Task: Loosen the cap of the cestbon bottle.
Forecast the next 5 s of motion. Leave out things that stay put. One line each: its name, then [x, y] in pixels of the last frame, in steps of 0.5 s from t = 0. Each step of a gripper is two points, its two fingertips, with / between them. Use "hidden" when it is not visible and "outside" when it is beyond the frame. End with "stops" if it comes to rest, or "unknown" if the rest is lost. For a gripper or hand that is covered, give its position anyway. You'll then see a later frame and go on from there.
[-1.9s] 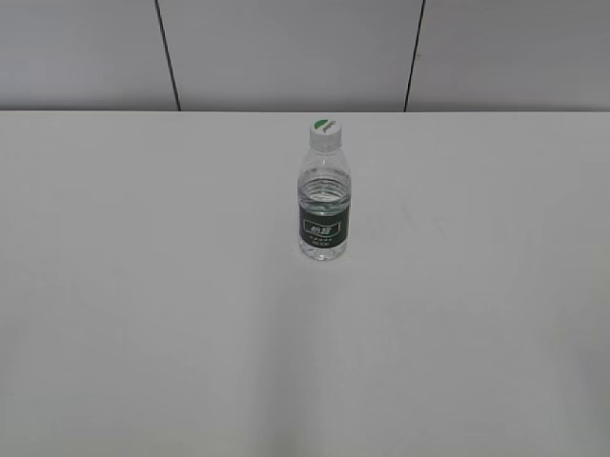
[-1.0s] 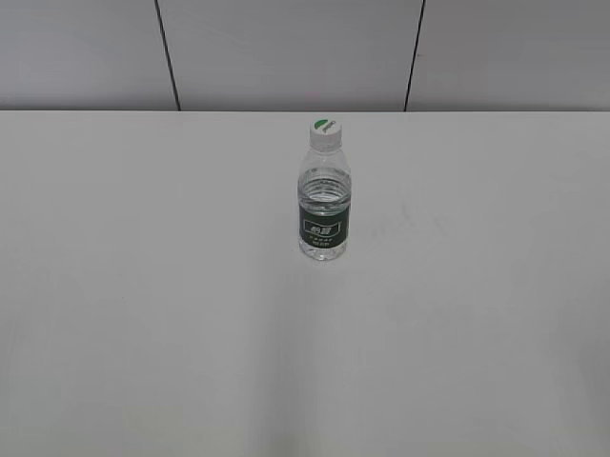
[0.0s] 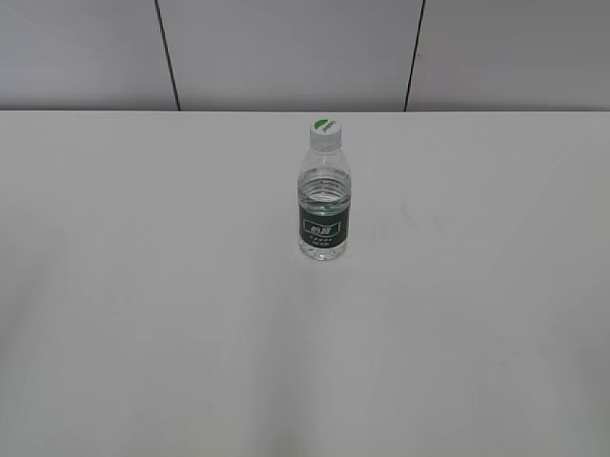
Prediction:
robot's left gripper: outside outside [22, 128]/[74, 138] [124, 142]/[163, 166] [203, 183]/[228, 206] [226, 209]/[245, 235] [234, 196]/[252, 223] [258, 190]/[273, 214] [299, 208]/[313, 239] [325, 198]/[342, 229] [335, 203]/[355, 232]

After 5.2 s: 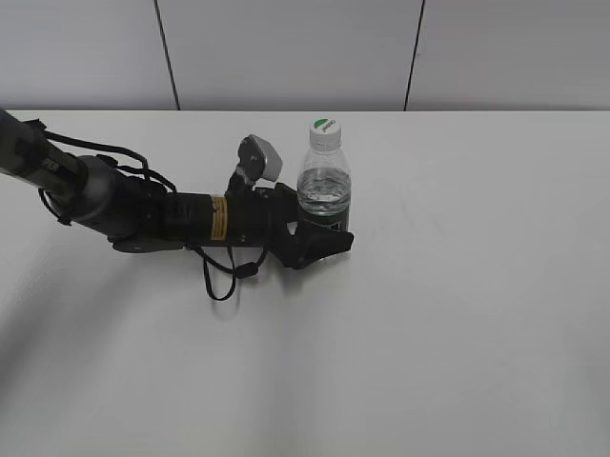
clear water bottle with green label: [324, 199] [323, 196] [324, 198] [327, 201] [368, 226] [392, 241] stops
white and green bottle cap: [325, 132] [324, 127] [325, 132] [326, 135] [371, 157] [399, 173] [403, 177] stops
robot's left gripper: [335, 209]/[355, 238] [336, 213]/[353, 237] [337, 213]/[352, 241] [341, 213]/[355, 242] [388, 238]/[401, 273] [410, 255]/[423, 293] stops
robot's right gripper: outside outside outside outside outside outside outside outside [592, 163]/outside [511, 98]/[556, 123] [437, 86]/[471, 118]

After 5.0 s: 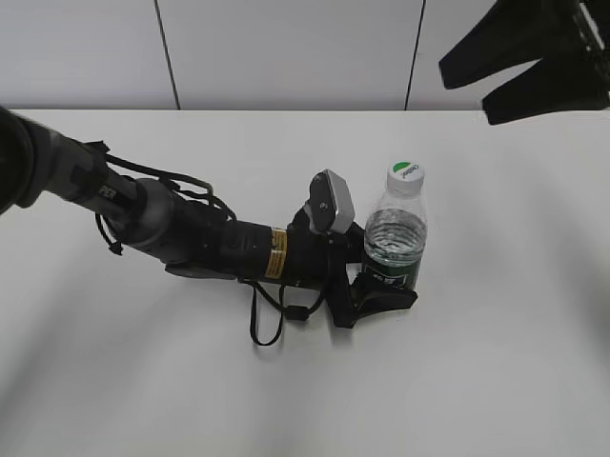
robot's right gripper: [437, 86]/[471, 118] [391, 103]/[439, 114] [386, 163]/[429, 168] [383, 184]/[424, 188] [392, 183]/[420, 186] [394, 184]/[418, 183] [401, 190]/[408, 177] [393, 194]/[418, 172] [375, 160]/[431, 172] [376, 178]/[425, 189] [396, 181]/[423, 185]

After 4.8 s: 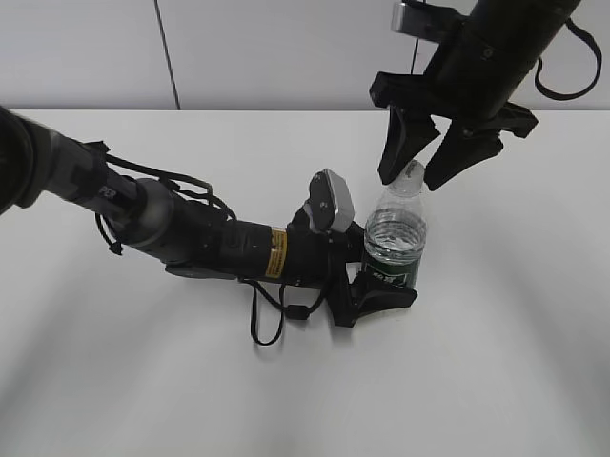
robot's right gripper: [387, 181]/[420, 187] [398, 183]/[423, 184] [402, 190]/[407, 175] [382, 192]/[402, 168] [371, 149]/[427, 160] [379, 175]/[422, 182] [391, 180]/[416, 182] [397, 186]/[413, 178] [403, 194]/[419, 176] [377, 184]/[416, 180] [368, 164]/[418, 176]

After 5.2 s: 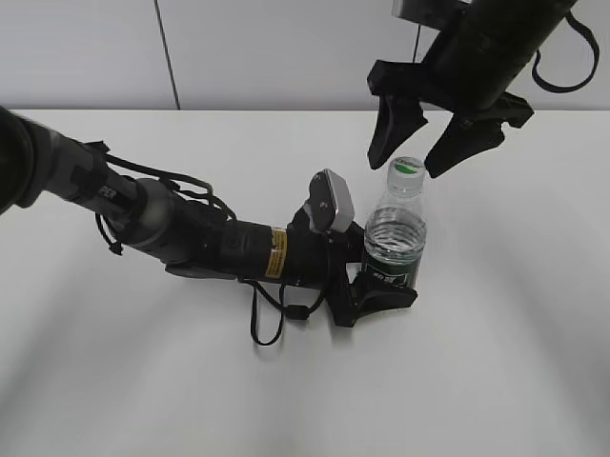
robot's right gripper: [376, 166]/[423, 176] [389, 178]/[421, 183] [394, 183]/[416, 181] [399, 189]/[408, 176] [400, 189]/[408, 175] [403, 189]/[403, 171] [402, 185]/[400, 166] stops

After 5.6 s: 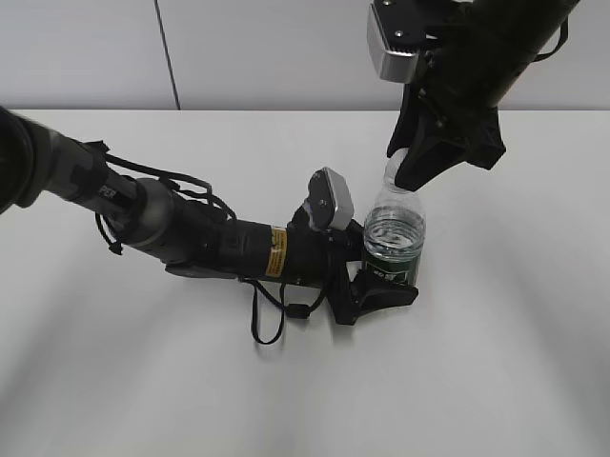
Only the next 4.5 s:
white and green bottle cap: [403, 164] [404, 162] [406, 157] [402, 146] [403, 133] [424, 123] [501, 129] [561, 195] [561, 272] [559, 287]
robot's right gripper: [402, 184]/[395, 163] [400, 184]/[393, 163] [406, 173]/[398, 152] [405, 174]/[397, 152] [394, 161]/[388, 141] [416, 144]/[418, 126] [490, 135]/[506, 124] [536, 211]/[556, 204] [532, 306]/[553, 299] [535, 304]/[560, 302]

